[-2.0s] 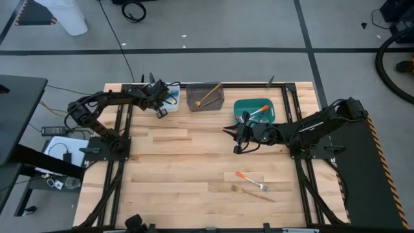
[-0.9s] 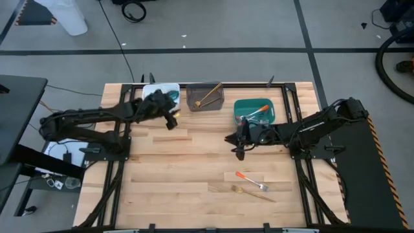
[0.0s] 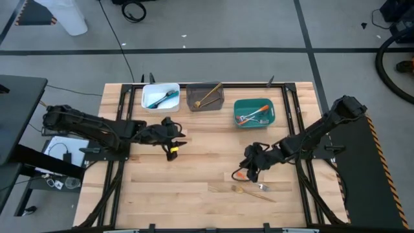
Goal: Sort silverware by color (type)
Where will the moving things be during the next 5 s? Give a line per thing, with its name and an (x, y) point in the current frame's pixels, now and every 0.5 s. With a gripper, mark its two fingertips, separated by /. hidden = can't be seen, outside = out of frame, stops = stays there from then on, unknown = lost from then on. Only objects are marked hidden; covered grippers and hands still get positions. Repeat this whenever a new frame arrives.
orange-handled fork: (252, 182) (252, 182) (252, 182) (252, 182) (253, 179) (255, 167) (257, 151) (259, 139) (259, 126) (255, 116) (252, 113)
robot's right gripper: (239, 166)/(240, 164) (243, 178)/(243, 176) (251, 184)/(252, 180) (254, 183)/(255, 180) (255, 181)/(255, 181) (257, 168)/(257, 168) (256, 149)/(256, 149) (259, 131)/(259, 131) (262, 122)/(262, 122) (262, 112)/(262, 111) (255, 111)/(255, 110)

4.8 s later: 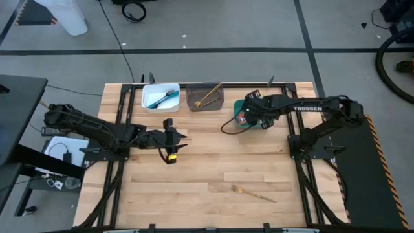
robot's left gripper: (187, 137)/(188, 144) (187, 137)/(187, 144) (187, 137)/(187, 144) (187, 137)/(187, 144) (186, 138)/(186, 145) (186, 138)/(186, 145) (191, 134)/(192, 141) (195, 130)/(196, 137) (196, 122)/(198, 129) (201, 118)/(202, 125) (202, 119)/(204, 126)
robot's right gripper: (256, 109)/(256, 108) (255, 113)/(254, 113) (255, 115)/(254, 113) (255, 115)/(254, 111) (252, 117)/(251, 113) (252, 133)/(252, 129) (245, 155)/(247, 151) (240, 166)/(242, 163) (239, 175)/(241, 172) (228, 187)/(230, 184) (226, 192)/(228, 188)

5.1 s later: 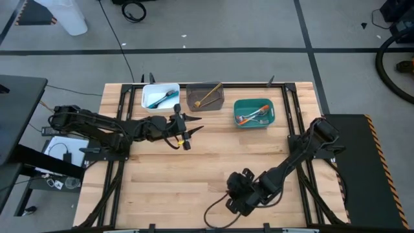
gold fork: (252, 194) (252, 194) (252, 194) (252, 194) (252, 192) (250, 185) (241, 173) (232, 159) (224, 151) (216, 145) (213, 143)
robot's left gripper: (202, 119)/(204, 126) (201, 127)/(202, 135) (200, 130)/(202, 137) (200, 130)/(201, 137) (200, 130)/(201, 137) (199, 131)/(200, 138) (199, 134)/(200, 141) (200, 144)/(201, 150) (199, 147)/(200, 154) (204, 144)/(205, 151) (213, 141)/(214, 148)
robot's right gripper: (227, 192)/(229, 188) (234, 193)/(236, 189) (246, 194)/(248, 190) (247, 195)/(248, 191) (250, 192)/(250, 191) (247, 184)/(247, 184) (239, 172)/(239, 172) (227, 157)/(227, 156) (217, 148)/(218, 148) (213, 143)/(213, 142) (212, 140)/(212, 139)

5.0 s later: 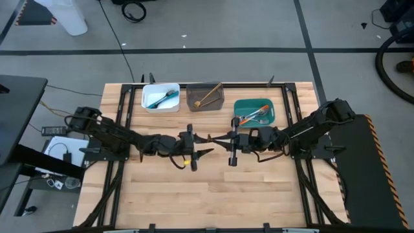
gold fork: (213, 143) (212, 142) (212, 140) (212, 140) (209, 139) (196, 132) (184, 119) (183, 107) (188, 100) (194, 96) (201, 93)
robot's left gripper: (213, 141)/(214, 148) (220, 136)/(221, 143) (221, 140)/(221, 141) (219, 140)/(219, 141) (216, 140)/(216, 141) (200, 130)/(200, 131) (186, 118)/(187, 119) (184, 106)/(184, 107) (191, 104)/(191, 105) (197, 100)/(197, 101) (200, 99)/(201, 100)
robot's right gripper: (212, 140)/(212, 139) (213, 139)/(213, 138) (212, 138)/(212, 137) (213, 138)/(214, 135) (218, 139)/(219, 132) (221, 142)/(222, 135) (222, 143)/(223, 136) (220, 149)/(221, 142) (221, 152)/(222, 146) (219, 159)/(221, 152) (219, 160)/(221, 154)

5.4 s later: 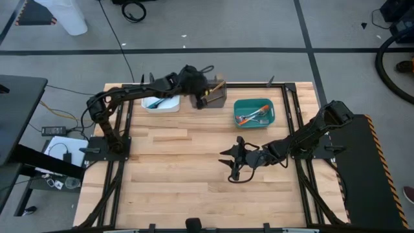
gold fork: (206, 90) (204, 92) (203, 94) (201, 95) (200, 96) (200, 97) stops
gray container: (208, 94) (204, 95) (200, 97) (199, 97) (199, 98) (198, 98) stops
robot's left gripper: (209, 91)/(209, 92) (205, 92)/(206, 93) (198, 100)/(198, 101) (195, 101)/(196, 103) (199, 98)/(200, 103) (200, 98)/(201, 102) (203, 96)/(204, 100) (204, 101)/(205, 104) (202, 98)/(202, 99) (197, 98)/(198, 99) (196, 95)/(199, 99)

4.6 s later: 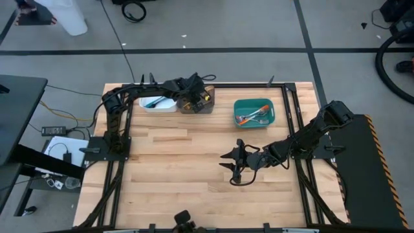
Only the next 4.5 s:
robot's left gripper: (197, 98)/(198, 100) (196, 93)/(198, 98) (200, 99)/(202, 104) (195, 114)/(196, 120) (184, 123)/(184, 129) (175, 128)/(176, 134) (168, 129)/(169, 134) (162, 134)/(162, 136) (156, 145)/(156, 145) (157, 147)/(157, 149)
robot's right gripper: (219, 164)/(220, 157) (219, 164)/(220, 157) (223, 161)/(224, 155) (233, 150)/(233, 144) (242, 135)/(242, 131) (250, 132)/(250, 128) (253, 134)/(253, 130) (258, 130)/(258, 127) (262, 125)/(261, 123) (262, 125)/(261, 123)

